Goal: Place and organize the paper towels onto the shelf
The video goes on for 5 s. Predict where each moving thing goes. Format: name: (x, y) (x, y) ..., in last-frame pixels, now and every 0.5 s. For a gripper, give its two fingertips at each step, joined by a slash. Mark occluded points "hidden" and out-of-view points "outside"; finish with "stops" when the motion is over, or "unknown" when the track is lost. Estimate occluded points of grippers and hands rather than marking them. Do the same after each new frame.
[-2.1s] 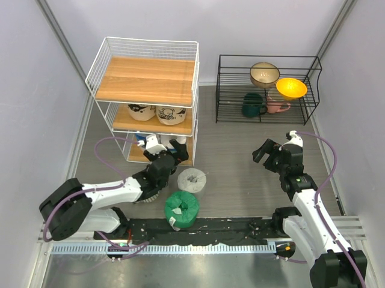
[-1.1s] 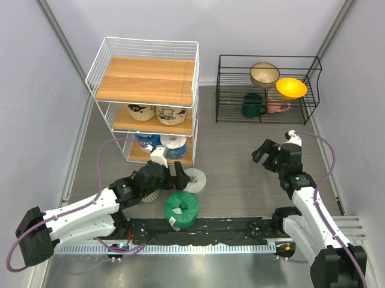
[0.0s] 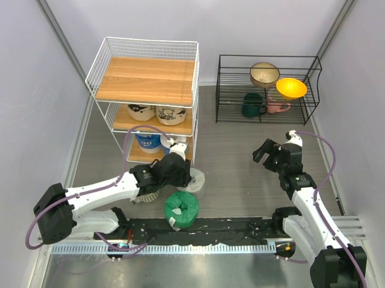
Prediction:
grey wrapped paper roll: (191, 182) (198, 175) (191, 144) (157, 89) (157, 69) (164, 67) stops
robot's left gripper: (181, 176)/(190, 178) (185, 171)/(192, 174) (182, 134)/(189, 137) (136, 85)/(145, 86) (129, 57)/(142, 57) (139, 63)/(150, 62) (150, 62)/(159, 62) (148, 62)/(158, 62) (146, 62)/(156, 61) (141, 64)/(158, 63) (140, 63)/(160, 62)

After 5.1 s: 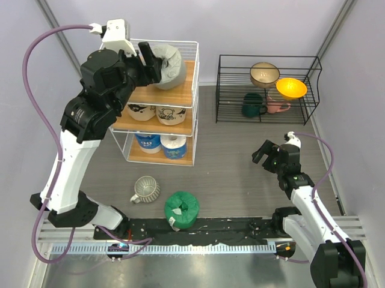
green wrapped paper roll: (182, 210) (182, 210) (182, 210) (182, 210) (182, 210) (182, 210) (182, 210) (182, 210) (182, 210) (181, 210) (185, 197)
robot's left gripper: (140, 61)/(160, 60) (144, 53)/(164, 50) (140, 54)/(161, 52) (111, 72)/(132, 71) (151, 172)/(167, 172) (149, 186)/(166, 185) (160, 194)/(180, 198) (161, 194)/(182, 199) (164, 200)/(182, 205) (168, 203)/(180, 207) (173, 197)/(179, 198)

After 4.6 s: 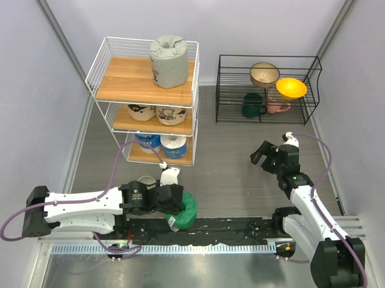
green wrapped paper roll: (180, 211) (186, 195) (163, 161) (130, 118) (113, 85) (114, 76) (120, 65) (121, 55) (125, 60) (124, 64) (126, 68)
robot's left gripper: (169, 203)/(180, 206) (174, 192)/(180, 194) (147, 158)/(155, 158) (114, 115)/(123, 114) (95, 86)/(106, 85) (94, 77)/(107, 77) (98, 63)/(110, 62) (104, 52)/(115, 51) (104, 55)/(114, 54) (104, 64)/(114, 63) (107, 69)/(117, 68)

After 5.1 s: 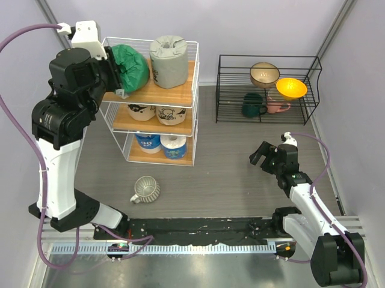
green wrapped paper roll: (128, 68) (129, 65) (129, 63) (128, 61) (128, 61) (127, 61) (126, 61) (126, 61) (126, 61) (128, 61) (131, 61)
robot's left gripper: (108, 68)/(118, 67) (104, 65)/(126, 63) (108, 56)/(129, 53) (106, 52)/(128, 49) (94, 57)/(120, 52) (81, 62)/(108, 55) (63, 57)/(93, 45) (48, 55)/(76, 41) (62, 50)/(90, 42) (78, 49)/(104, 45) (84, 48)/(109, 46)

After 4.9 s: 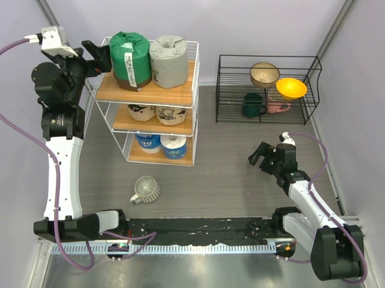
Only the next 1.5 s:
robot's left gripper: (83, 48)/(109, 45) (80, 50)/(107, 46) (41, 65)/(71, 52) (70, 125)/(93, 113)

